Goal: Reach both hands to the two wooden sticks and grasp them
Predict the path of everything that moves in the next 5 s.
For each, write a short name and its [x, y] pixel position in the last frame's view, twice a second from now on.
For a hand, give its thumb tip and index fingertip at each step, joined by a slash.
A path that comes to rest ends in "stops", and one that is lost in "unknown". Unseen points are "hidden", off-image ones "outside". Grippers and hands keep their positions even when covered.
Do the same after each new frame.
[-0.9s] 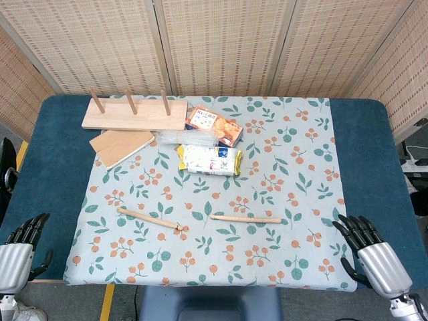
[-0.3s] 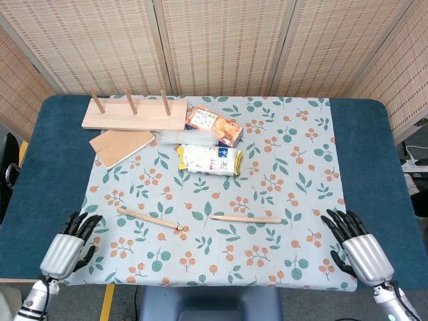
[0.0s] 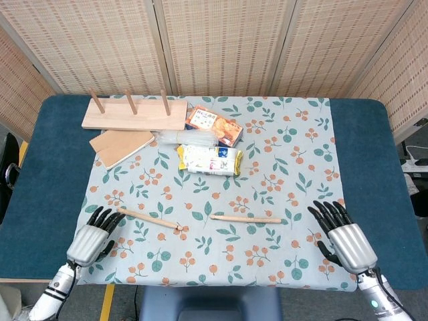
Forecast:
wooden drumstick: [150, 219] [150, 219] [148, 221] [147, 216] [143, 211] [135, 208] [131, 206] stops
wooden drumstick: [245, 219] [245, 219] [245, 219] [245, 219] [245, 219] [245, 219] [247, 222] [251, 227] stops
left robot hand: [112, 241]/[124, 215] [132, 230]/[144, 211] [136, 226]/[143, 212] [135, 220]/[140, 209] [131, 216]/[134, 206] [123, 213]/[125, 204] [119, 211]/[121, 202] stops
right robot hand: [319, 242]/[308, 208] [314, 239]/[302, 205] [319, 237]/[308, 203] [318, 236]/[307, 203] [298, 236]/[285, 204] [274, 231]/[262, 209] [263, 229]/[256, 214] [263, 230]/[258, 219] [265, 231]/[259, 221] stops

